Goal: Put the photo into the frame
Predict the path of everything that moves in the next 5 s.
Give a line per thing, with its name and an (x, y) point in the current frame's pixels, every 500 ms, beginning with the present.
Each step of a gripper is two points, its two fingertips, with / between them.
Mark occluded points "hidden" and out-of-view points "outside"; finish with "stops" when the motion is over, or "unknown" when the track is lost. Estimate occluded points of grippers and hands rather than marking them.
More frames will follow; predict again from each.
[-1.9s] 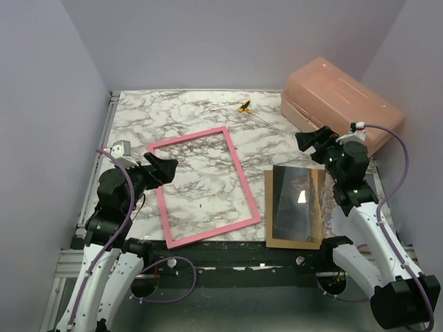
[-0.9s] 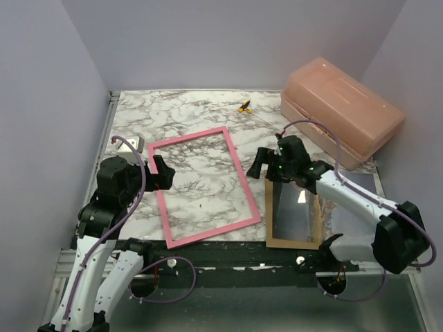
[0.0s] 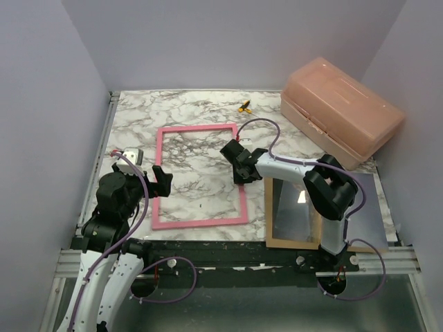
pink wooden picture frame: (199, 175) (198, 173) (200, 176) (201, 177) (201, 177) (201, 177) (201, 177) (198, 171) (198, 178) (202, 182) (209, 177)
robot's left gripper: (145, 172)/(171, 174) (146, 171)/(172, 174) (153, 173)/(177, 175) (181, 184)/(203, 182) (223, 185)/(243, 183) (237, 186)/(253, 186) (242, 189)/(246, 189) (236, 190)/(238, 190) (233, 200)/(235, 200) (234, 209)/(237, 209) (221, 188)/(246, 194)
robot's right gripper: (240, 181)/(243, 181) (238, 179)/(242, 179) (233, 183)/(253, 182) (242, 187)/(264, 189) (260, 179)/(279, 187) (265, 186)/(284, 194) (266, 189)/(285, 198) (262, 187)/(280, 195) (247, 164)/(259, 176) (244, 158)/(246, 162) (248, 154)/(251, 157)

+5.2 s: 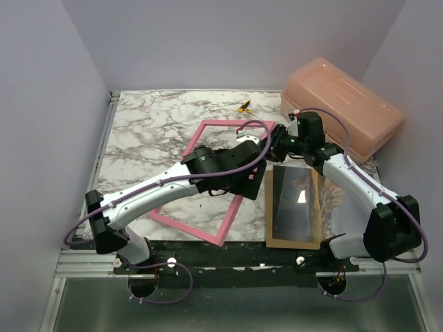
pink wooden picture frame: (212, 175) (215, 176) (215, 175) (212, 170) (210, 166) (209, 168) (207, 168) (206, 167) (206, 168) (202, 170) (202, 168)
robot's left gripper: (226, 181)/(252, 191) (224, 188)/(242, 199) (229, 190)/(235, 194) (220, 176)/(226, 180) (204, 148)/(211, 150) (193, 154)/(198, 154) (182, 157)/(187, 155) (180, 161)/(185, 159) (175, 164)/(181, 162) (161, 181)/(178, 178) (152, 188)/(177, 184)
robot's right gripper: (252, 149)/(254, 153) (254, 151)/(257, 154) (254, 150)/(257, 154) (253, 140)/(264, 154) (256, 146)/(268, 159) (256, 165)/(270, 177) (245, 181)/(259, 191) (236, 191)/(248, 197) (241, 194)/(244, 195) stops

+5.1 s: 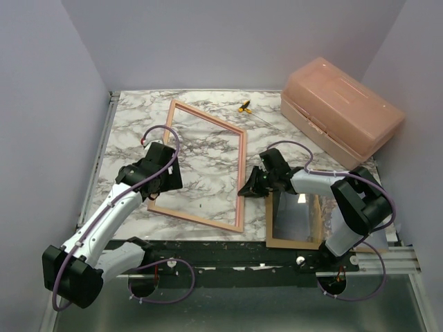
robot's left gripper: (150, 187)/(175, 183) (137, 180)/(164, 177) (157, 178)/(183, 176) (172, 187)/(195, 185) (177, 189)/(199, 187) (179, 191)/(200, 190) (181, 193)/(201, 191) (196, 199)/(212, 194) (228, 196)/(244, 193) (258, 198)/(276, 196) (270, 207)/(283, 205)
robot's right gripper: (242, 194)/(243, 194) (242, 193)/(243, 194) (246, 190)/(248, 190) (246, 183)/(248, 183) (247, 178)/(248, 178) (247, 175)/(250, 176) (243, 168)/(260, 171) (251, 178)/(271, 184) (259, 190)/(280, 196) (283, 183)/(301, 197) (298, 181)/(313, 198)

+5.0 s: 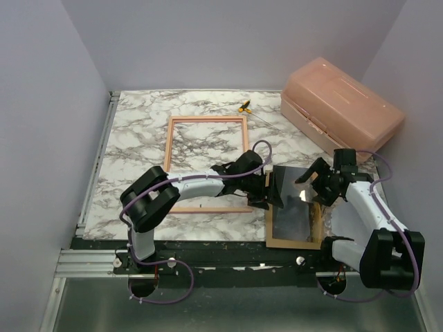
robot's left gripper: (270, 207)/(283, 205) (271, 210)/(284, 208) (266, 212)/(280, 209) (269, 208)/(283, 206) (276, 201)/(290, 199) (279, 193)/(298, 191) (277, 181)/(296, 180) (284, 181)/(301, 178) (286, 181)/(298, 178) (287, 186)/(299, 183) (273, 179)/(289, 177)
robot's right gripper: (298, 181)/(313, 198) (291, 182)/(306, 198) (268, 180)/(283, 194) (277, 167)/(295, 180) (320, 171)/(338, 188) (347, 182)/(362, 203) (344, 194)/(357, 214) (340, 193)/(353, 214) (336, 190)/(349, 211) (334, 182)/(348, 203) (329, 175)/(342, 196)

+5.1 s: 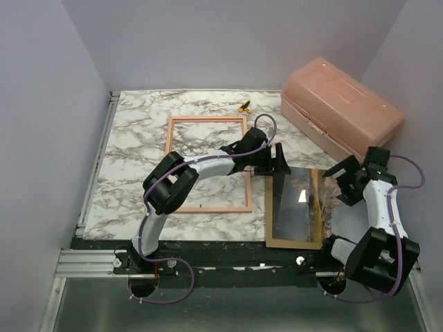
robot's left gripper: (273, 174)/(289, 172) (280, 147)/(295, 145) (280, 158)/(298, 154) (287, 168)/(305, 162) (284, 169)/(301, 159) (286, 163)/(304, 153) (284, 164)/(301, 154) (286, 166)/(303, 156) (293, 170)/(304, 163) (292, 178)/(293, 177) (278, 168)/(278, 168)
robot's right gripper: (325, 176)/(338, 196) (319, 178)/(331, 199) (317, 180)/(329, 199) (317, 178)/(329, 198) (317, 178)/(330, 198) (317, 178)/(329, 198) (316, 178)/(328, 197) (315, 178)/(327, 197) (314, 175)/(326, 195) (316, 169)/(328, 189) (314, 165)/(325, 184)

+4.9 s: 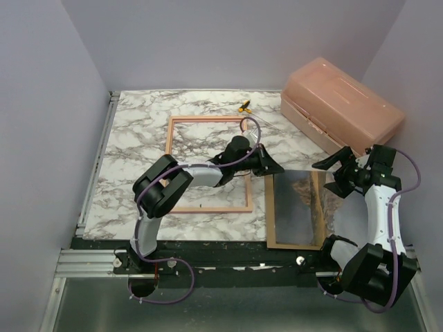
clear glazing sheet: (325, 207) (325, 207) (325, 207) (325, 207) (325, 207) (324, 206) (320, 196) (312, 171) (306, 146) (313, 132) (316, 125)
robot's left gripper: (282, 168)/(282, 168) (238, 166)/(238, 166) (196, 162)/(196, 162) (175, 185)/(175, 185) (181, 187)/(181, 186) (183, 187)/(183, 187) (184, 188)/(185, 186) (180, 194)/(190, 179) (203, 179)/(222, 174) (228, 200)/(246, 200) (240, 212)/(253, 212)
robot's right gripper: (315, 165)/(325, 185) (311, 164)/(320, 183) (305, 167)/(312, 185) (276, 182)/(285, 198) (268, 188)/(273, 201) (257, 187)/(259, 193) (253, 183)/(253, 183) (259, 159)/(259, 159) (281, 140)/(281, 140) (304, 132)/(304, 132) (308, 132)/(309, 132)

